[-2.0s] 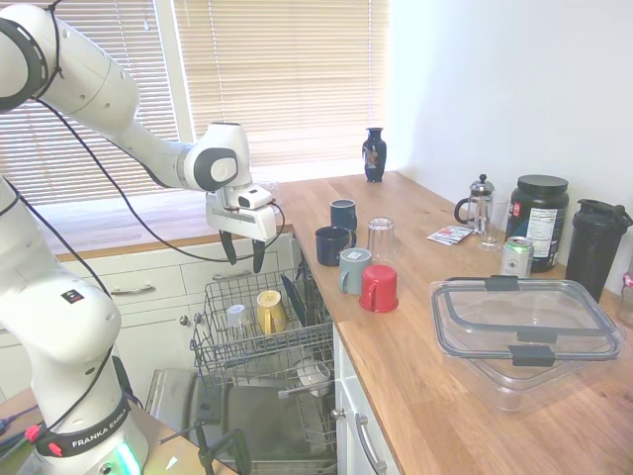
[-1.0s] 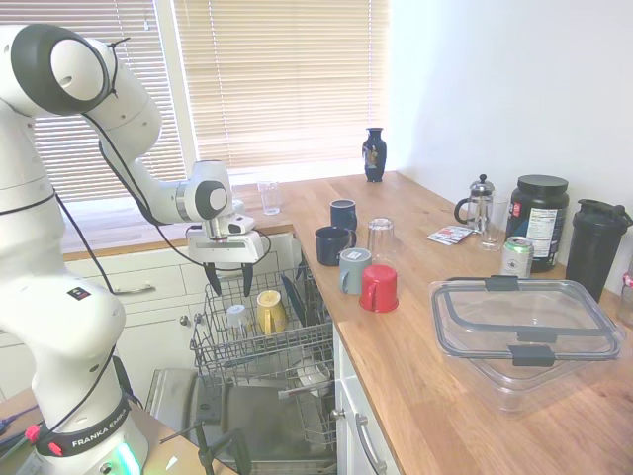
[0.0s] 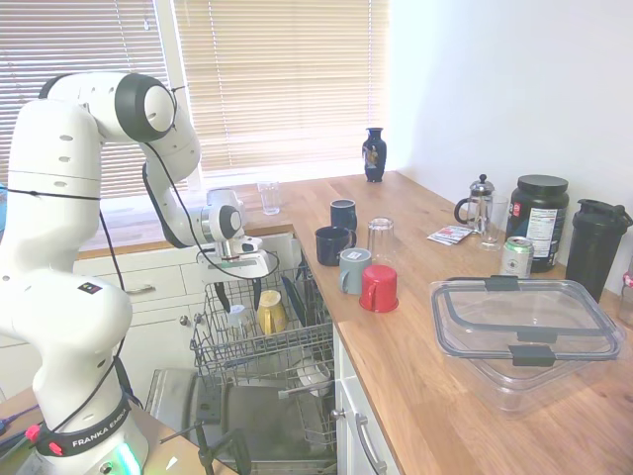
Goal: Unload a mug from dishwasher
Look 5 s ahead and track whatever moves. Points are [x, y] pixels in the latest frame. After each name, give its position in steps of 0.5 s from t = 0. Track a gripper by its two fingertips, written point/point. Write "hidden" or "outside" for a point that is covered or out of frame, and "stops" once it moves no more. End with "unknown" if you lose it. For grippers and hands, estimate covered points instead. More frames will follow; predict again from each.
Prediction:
gripper: [257, 306]/[231, 309] [247, 312]/[221, 315] [244, 317]/[218, 321] [255, 319]/[230, 323] [252, 329]/[227, 334] [246, 326]/[222, 332] [246, 327]/[221, 332] [242, 329]/[223, 333] [236, 330]/[229, 331] stops

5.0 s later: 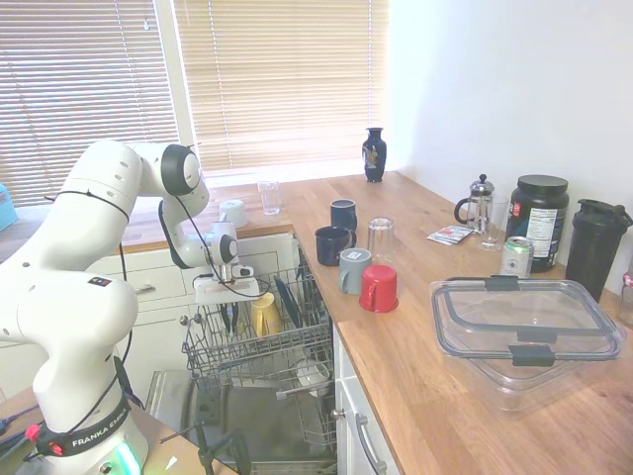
small white mug: [234, 317] [234, 311] [235, 295] [241, 268] [251, 247] [263, 234] [277, 233] [290, 231] [302, 231] [309, 232] [314, 233]
gripper: [233, 327]/[232, 327] [232, 314]/[231, 314] [234, 294]/[233, 294] [239, 269]/[238, 269] [246, 245]/[245, 245] [260, 228]/[258, 228] [276, 217]/[274, 217] [288, 225]/[287, 225] [295, 233]/[294, 233] [303, 238]/[301, 237] [311, 237]/[310, 237]

